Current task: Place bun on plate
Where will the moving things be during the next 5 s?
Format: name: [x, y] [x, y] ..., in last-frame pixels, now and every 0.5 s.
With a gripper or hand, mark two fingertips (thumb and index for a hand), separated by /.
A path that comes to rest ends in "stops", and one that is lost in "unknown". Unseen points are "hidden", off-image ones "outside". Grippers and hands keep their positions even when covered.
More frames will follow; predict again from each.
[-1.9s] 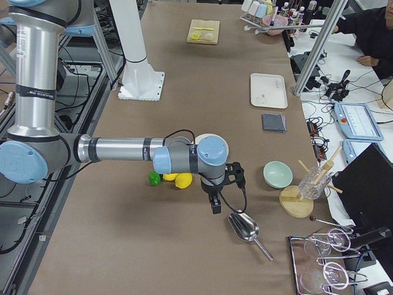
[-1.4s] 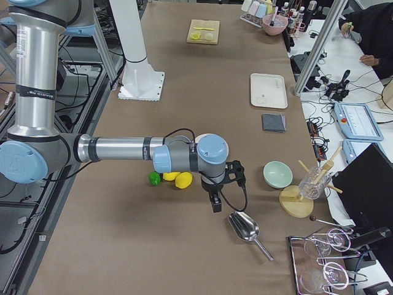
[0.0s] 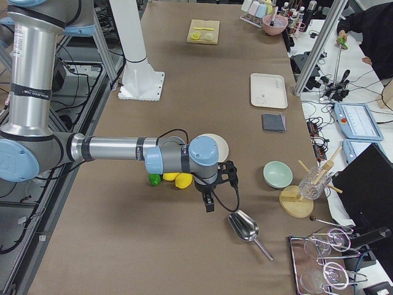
round cream plate: [211, 150] [211, 150] [211, 150] [211, 150] [211, 150] [211, 150] [211, 150] [211, 150] [211, 150] [213, 142] [215, 132]
robot's right gripper: [204, 186]/[209, 208] [202, 185]/[207, 206] [202, 179]/[206, 201] [202, 172]/[207, 193] [207, 158]/[210, 178] [217, 149]/[219, 167] [218, 154]/[221, 171] [215, 156]/[219, 169] [213, 158]/[217, 169] [214, 162]/[215, 167] [215, 157]/[215, 158]

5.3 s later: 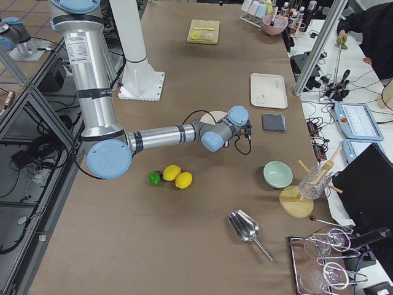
round cream plate: [217, 125] [214, 109] [212, 93] [210, 85] stops
small pale bun: [209, 37] [209, 37] [209, 37] [209, 37] [209, 37] [209, 37] [209, 37] [209, 38] [212, 45] [216, 52] [214, 62]
human hand on the right: [366, 58]/[362, 60] [366, 58]/[362, 60] [366, 58]/[362, 60] [366, 58]/[362, 60] [366, 58]/[362, 60] [366, 58]/[363, 60] [374, 67]/[371, 70] [380, 75]/[378, 78] outside outside outside
robot's left gripper: [224, 1]/[221, 6] [224, 10]/[222, 15] [220, 19]/[219, 24] [214, 26]/[213, 31] [211, 32]/[210, 37] [209, 34]/[209, 39] [208, 36]/[207, 39] [208, 38]/[208, 39] [213, 39]/[213, 40] [218, 50]/[218, 51] [209, 67]/[209, 68]
robot's right gripper: [220, 139]/[221, 139] [218, 112]/[218, 113] [212, 98]/[212, 99] [209, 93]/[209, 94] [208, 94]/[208, 94] [208, 93]/[208, 94] [211, 89]/[209, 97] [215, 87]/[212, 100] [227, 104]/[225, 118] [230, 134]/[231, 149] [225, 156]/[227, 172]

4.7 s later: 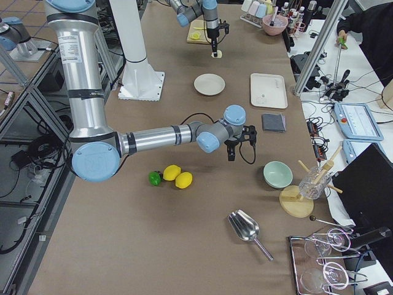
small pale bun: [217, 54] [213, 66] [208, 78] [206, 84] stops
robot's left gripper: [216, 56]/[216, 56] [207, 72]/[207, 74] [206, 81]/[206, 84] [206, 81]/[206, 86] [210, 71]/[210, 78] [221, 39]/[219, 47] [225, 13]/[222, 19] [227, 0]/[224, 5] outside/[218, 4] stops
robot's right gripper: [229, 142]/[230, 158] [223, 159]/[225, 177] [219, 164]/[220, 182] [216, 168]/[216, 186] [214, 173]/[215, 191] [212, 181]/[214, 201] [210, 188]/[212, 209] [210, 188]/[213, 209] [211, 184]/[213, 205] [211, 181]/[213, 201] [209, 179]/[213, 199]

